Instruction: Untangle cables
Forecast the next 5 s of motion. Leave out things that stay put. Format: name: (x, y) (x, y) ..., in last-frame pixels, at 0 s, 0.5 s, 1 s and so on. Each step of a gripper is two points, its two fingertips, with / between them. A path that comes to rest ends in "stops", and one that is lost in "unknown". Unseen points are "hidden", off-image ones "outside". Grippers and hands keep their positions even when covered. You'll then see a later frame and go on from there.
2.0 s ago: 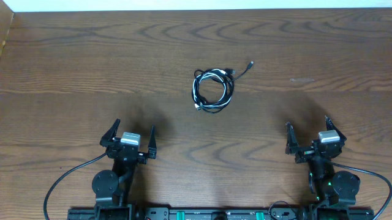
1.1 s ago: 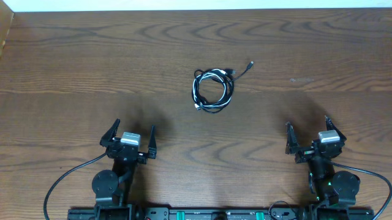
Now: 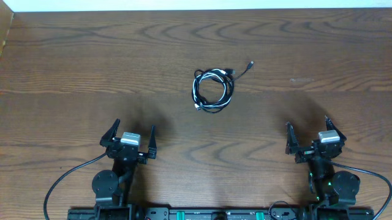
robot's left gripper: (121, 121)/(153, 127) (121, 121)/(153, 127) (121, 121)/(153, 127) (120, 122)/(152, 128) (119, 109)/(152, 117) (126, 86)/(157, 95) (127, 54)/(157, 59) (167, 64)/(188, 69) (182, 83)/(200, 85) (189, 91)/(201, 92) (194, 90)/(195, 91)
robot's right gripper: (289, 125)/(324, 119) (289, 125)/(324, 119) (289, 125)/(324, 119) (289, 125)/(324, 119) (289, 126)/(324, 121) (293, 109)/(329, 103) (288, 81)/(319, 76) (282, 82)/(310, 77) (280, 86)/(305, 82) stops

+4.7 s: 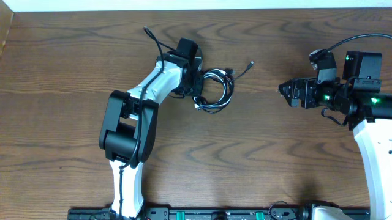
black cable: (216, 89) (211, 91) (207, 92) (203, 94) (203, 92) (208, 88) (211, 87) (211, 97) (221, 95) (225, 94) (218, 97)
white cable: (213, 89) (209, 89) (205, 90) (202, 90) (200, 91) (200, 87) (195, 88) (186, 98) (195, 92) (194, 86) (184, 86)
robot's left gripper: (191, 91)/(199, 92) (195, 72)/(197, 72) (208, 74)/(209, 75) (202, 79)/(203, 79) (199, 78)/(200, 78) (195, 77)/(196, 76) (170, 74)/(171, 74) (170, 78)/(171, 78) (190, 76)/(191, 76) (178, 67)/(179, 68) (180, 68)/(181, 68)
robot's right gripper: (280, 87)/(304, 84) (278, 85)/(302, 82) (257, 75)/(276, 68) (227, 75)/(241, 74) (203, 73)/(213, 73) (200, 75)/(200, 75) (249, 63)/(249, 63) (302, 76)/(302, 76) (333, 88)/(333, 88) (359, 105)/(359, 105) (328, 84)/(340, 91)

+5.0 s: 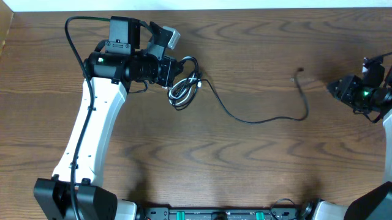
black cable: (218, 97) (221, 97) (225, 97) (225, 96) (222, 97) (218, 97) (215, 99) (211, 102) (212, 101) (227, 89) (222, 96)
white cable: (184, 86) (193, 87) (202, 88) (202, 87) (199, 87) (194, 88) (189, 91) (184, 93) (190, 93) (206, 85) (194, 94)
robot's left gripper: (180, 68)/(181, 68) (196, 69)/(197, 69) (199, 70)/(200, 70) (199, 70)/(200, 70) (199, 70)/(200, 70) (199, 70)/(199, 70) (198, 70)/(199, 70) (203, 72)/(204, 73) (194, 70)/(195, 70) (172, 70)/(173, 70) (169, 80)/(170, 80)
robot's right gripper: (328, 84)/(340, 91) (280, 66)/(292, 66) (226, 67)/(234, 71) (222, 73)/(227, 77) (211, 80)/(215, 83) (211, 79)/(211, 79) (199, 87)/(200, 88) (192, 88)/(195, 90) (204, 91)/(204, 91) (254, 66)/(254, 66) (329, 65)/(329, 65)

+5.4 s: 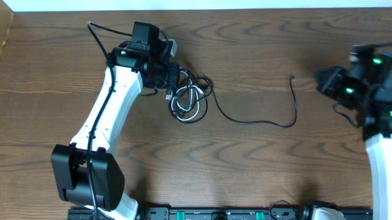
black cable: (211, 101) (211, 100) (211, 100) (213, 100) (222, 93) (218, 90) (210, 89) (207, 89) (205, 89) (201, 87) (197, 85)
white cable: (186, 100) (186, 98) (186, 98) (189, 99) (199, 91) (192, 89) (180, 90) (177, 92) stops
robot's left gripper: (176, 80)/(177, 80) (181, 80)/(182, 80) (181, 80)/(182, 80) (181, 80)/(182, 80) (175, 80)/(176, 80) (157, 79)/(158, 79) (140, 77)/(141, 77) (143, 75)/(150, 75) (152, 75)/(172, 77) (157, 82)/(167, 82) (162, 85)/(162, 85)
robot's right gripper: (312, 72)/(315, 73) (227, 85)/(240, 89) (198, 96)/(211, 103) (196, 99)/(200, 101) (223, 83)/(223, 83) (305, 56)/(305, 56) (344, 63)/(344, 63) (364, 59)/(364, 59) (324, 57)/(336, 61) (310, 57)/(324, 61) (293, 56)/(309, 59)

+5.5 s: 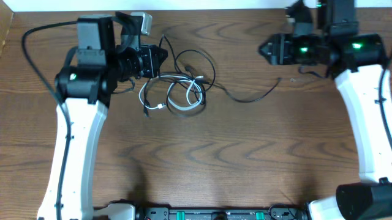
black cable: (193, 82) (188, 89) (177, 90) (165, 95) (161, 96) (173, 91) (233, 71) (223, 74) (212, 74) (204, 76) (206, 74)
white cable: (175, 93) (175, 105) (172, 110) (166, 116) (165, 120) (183, 115) (256, 89) (259, 96) (250, 96) (246, 96) (250, 100)
robot's left gripper: (165, 53)/(166, 53) (168, 18)/(169, 18) outside outside outside outside outside outside outside outside outside
robot's right gripper: (256, 50)/(273, 49) (215, 65)/(229, 62) (210, 68)/(225, 64) (205, 68)/(219, 63) (175, 89)/(185, 77) (190, 77)/(190, 77) (282, 73)/(282, 73) (280, 75)/(290, 76) (248, 57)/(272, 48) (209, 79)/(224, 64) (211, 83)/(211, 82)

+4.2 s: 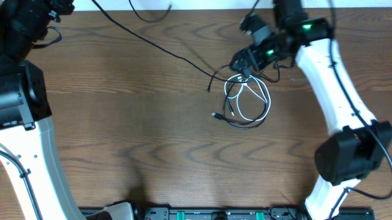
black cable: (213, 73) (197, 78) (211, 71) (225, 64) (235, 64) (236, 75) (238, 86) (234, 93) (231, 96) (230, 97) (226, 102)
white cable: (247, 95) (246, 97) (253, 101) (259, 105) (264, 109) (264, 114) (265, 119) (265, 121) stops
robot's left gripper: outside outside outside outside outside outside outside (105, 1)/(106, 0) (105, 2)/(106, 2) (106, 8)/(106, 8) (105, 42)/(106, 42)
robot's right gripper: (230, 68)/(251, 54) (204, 90)/(212, 80) (217, 62)/(217, 62) outside outside outside (264, 29)/(264, 29) (247, 74)/(247, 74) (229, 89)/(236, 88) (234, 93)/(253, 91) (229, 98)/(246, 95)

